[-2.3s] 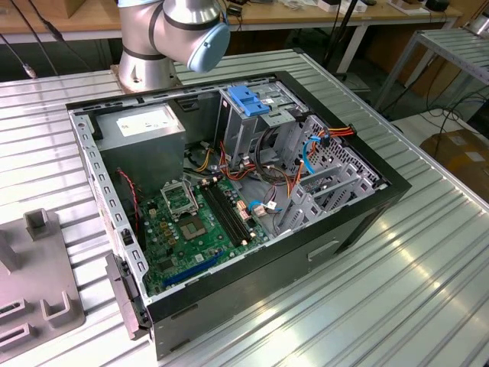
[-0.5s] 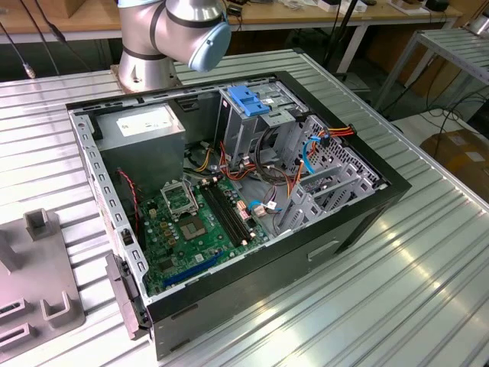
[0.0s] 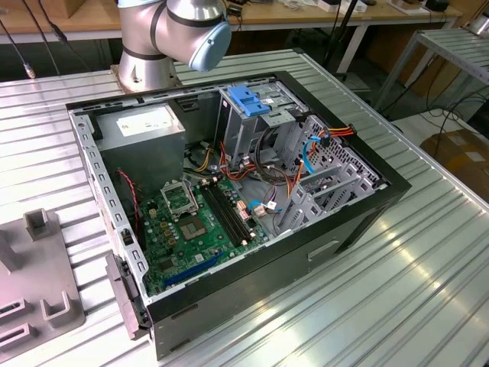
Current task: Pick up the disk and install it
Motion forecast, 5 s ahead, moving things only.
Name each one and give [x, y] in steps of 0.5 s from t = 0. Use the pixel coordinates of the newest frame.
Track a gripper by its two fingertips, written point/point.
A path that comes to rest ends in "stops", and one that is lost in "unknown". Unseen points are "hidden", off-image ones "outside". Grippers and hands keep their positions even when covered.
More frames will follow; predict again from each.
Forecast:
hard disk in blue caddy: hidden [4, 130] [5, 125] [8, 116] [8, 114] [8, 111] [10, 104] [13, 96] [16, 88] [18, 80] [22, 76]

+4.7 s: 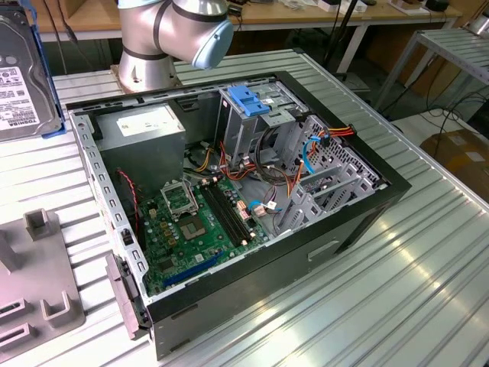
hard disk in blue caddy: [19, 76] [24, 75] [30, 74] [35, 73] [42, 72] [53, 71] [64, 69] [74, 68] [87, 67] [101, 67] [115, 67]
gripper: outside outside outside outside outside [9, 46]/[13, 61] [26, 44]/[31, 59] [39, 43]/[44, 58] [52, 43]/[58, 57] [65, 46]/[71, 59] [88, 45]/[95, 58]

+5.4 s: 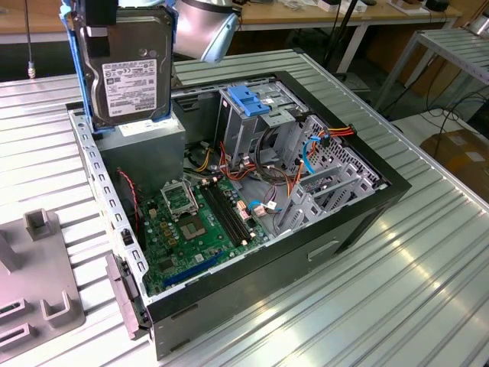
hard disk in blue caddy: [125, 67] [143, 66] [156, 66] [165, 66] [168, 66] [170, 66] [176, 67] [181, 67] stops
gripper: [101, 44]/[109, 57] [118, 43]/[126, 55] [133, 42]/[141, 54] [142, 43]/[151, 55] [147, 43]/[156, 56] [147, 43]/[156, 56] [152, 43]/[160, 55] [157, 43]/[166, 55] stops

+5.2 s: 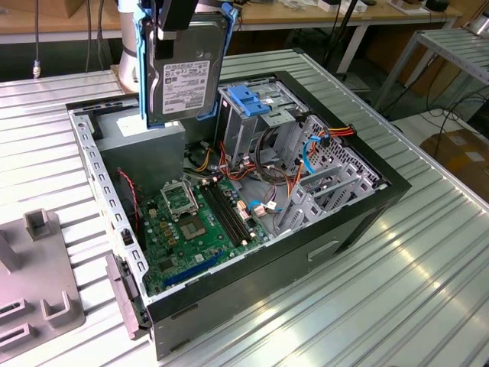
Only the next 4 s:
hard disk in blue caddy: [183, 69] [184, 70] [185, 72] [186, 73] [191, 76] [195, 78] [200, 80] [206, 82] [216, 83]
gripper: [159, 45]/[168, 58] [160, 47]/[169, 59] [161, 48]/[170, 61] [163, 50]/[172, 62] [167, 49]/[177, 62] [172, 50]/[182, 63] [175, 53]/[185, 66] [183, 59]/[193, 72] [198, 59]/[208, 72]

